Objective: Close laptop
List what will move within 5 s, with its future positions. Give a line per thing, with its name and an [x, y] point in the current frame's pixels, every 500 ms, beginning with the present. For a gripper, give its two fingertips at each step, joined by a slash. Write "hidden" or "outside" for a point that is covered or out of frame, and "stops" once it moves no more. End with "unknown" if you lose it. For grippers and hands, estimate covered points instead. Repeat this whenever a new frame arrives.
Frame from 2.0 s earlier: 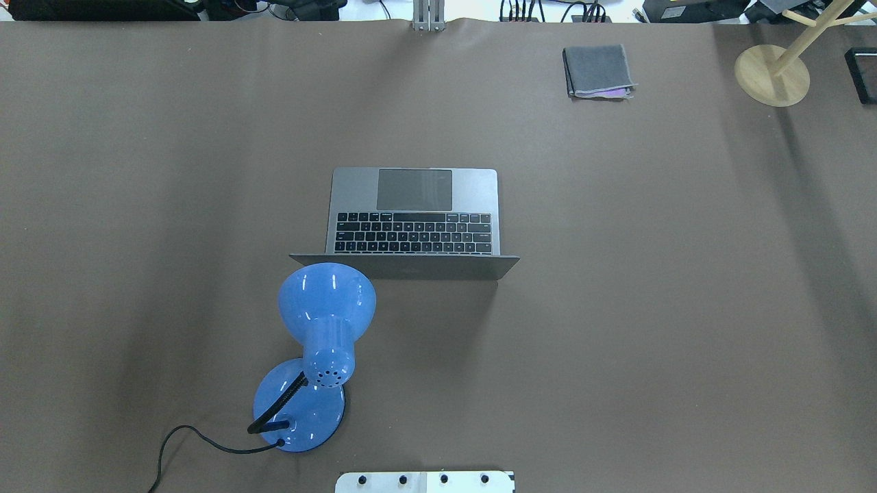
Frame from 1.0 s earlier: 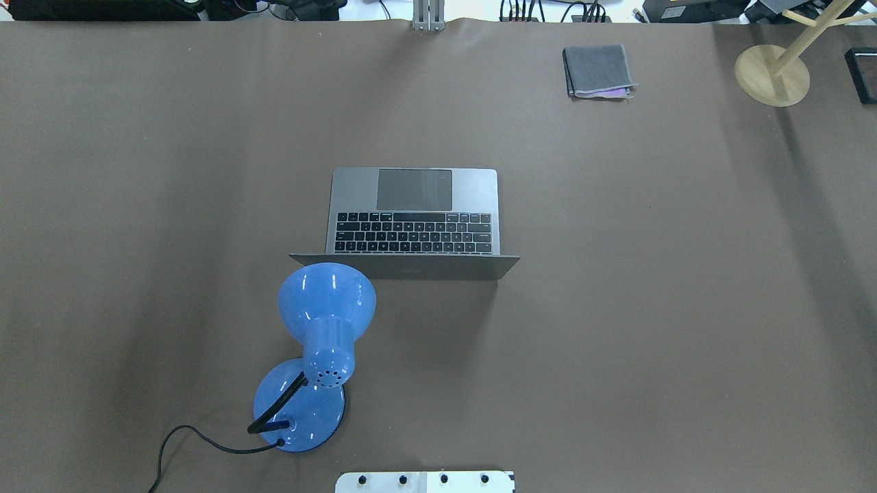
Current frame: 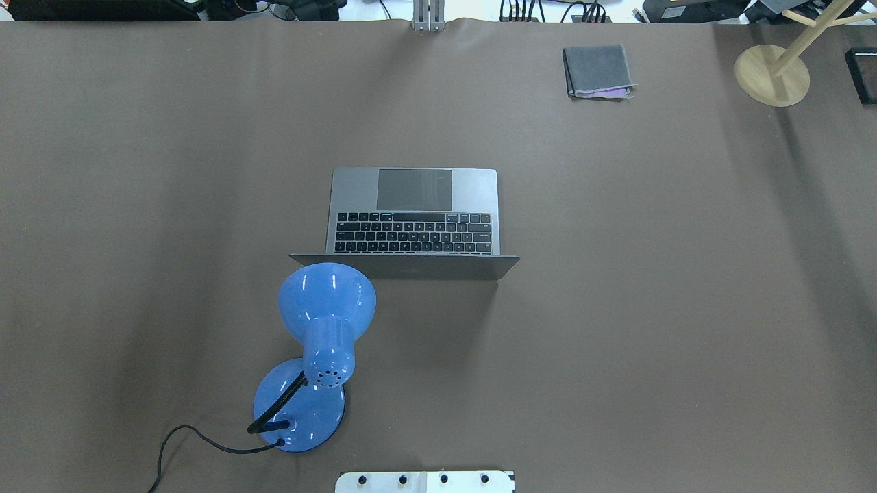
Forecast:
robot's left gripper: outside outside outside outside outside/[5, 131] [87, 148]/[131, 149] [203, 216]/[210, 215] [243, 248]/[243, 248] [276, 269]/[276, 269] [290, 280]/[290, 280] [286, 284]/[286, 284]
robot's right gripper: outside outside outside outside [797, 125]/[842, 125] [663, 143]/[704, 145] [599, 195]/[620, 199] [581, 272]/[581, 272] [560, 318]/[560, 318] [552, 330]/[552, 330] [550, 330]/[550, 330]

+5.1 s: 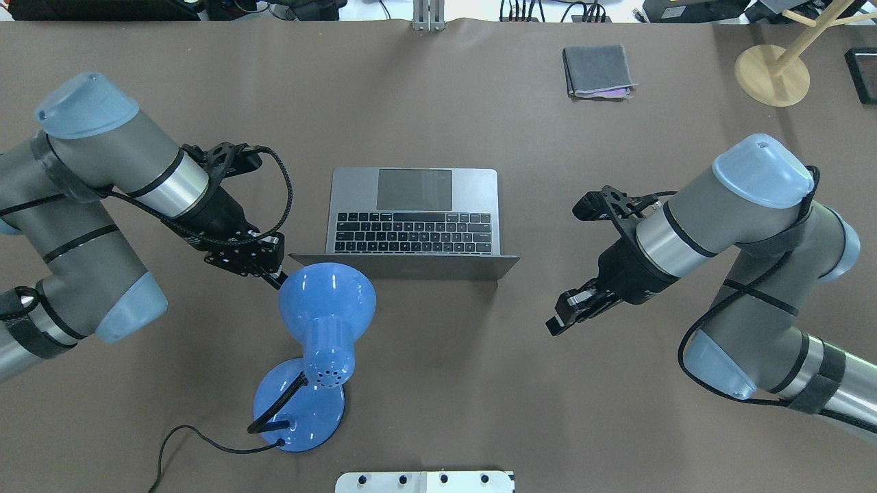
robot's left gripper: [285, 285]/[285, 285] [278, 296]/[278, 296] [286, 308]/[286, 308] [301, 307]/[301, 307] [312, 303]/[312, 303] [314, 286]/[314, 286] [313, 234]/[313, 234] [322, 212]/[322, 212] [329, 204]/[329, 204] [330, 194]/[330, 194] [333, 185]/[333, 185]
robot's right gripper: [550, 330]/[550, 330] [549, 329]/[549, 329] [533, 322]/[533, 322] [506, 304]/[506, 304] [504, 286]/[504, 286] [506, 270]/[506, 270] [506, 252]/[506, 252] [501, 223]/[501, 223] [499, 203]/[499, 203] [493, 192]/[493, 192] [489, 182]/[489, 182]

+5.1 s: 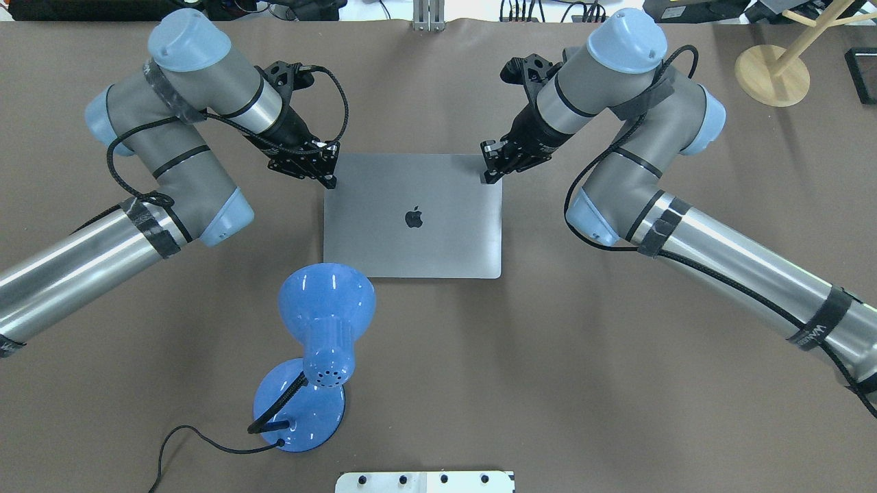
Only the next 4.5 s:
robot's left gripper: [333, 185]/[333, 185] [333, 185]/[333, 185] [336, 186]/[336, 186] [340, 187]/[340, 187] [325, 162]/[325, 162] [210, 95]/[236, 87] [1, 63]/[48, 58] outside outside outside
robot's right gripper: [488, 181]/[488, 181] [479, 176]/[479, 176] [483, 177]/[483, 177] [482, 172]/[482, 172] [502, 134]/[502, 134] [564, 87]/[584, 92] [723, 73]/[768, 73] outside outside outside

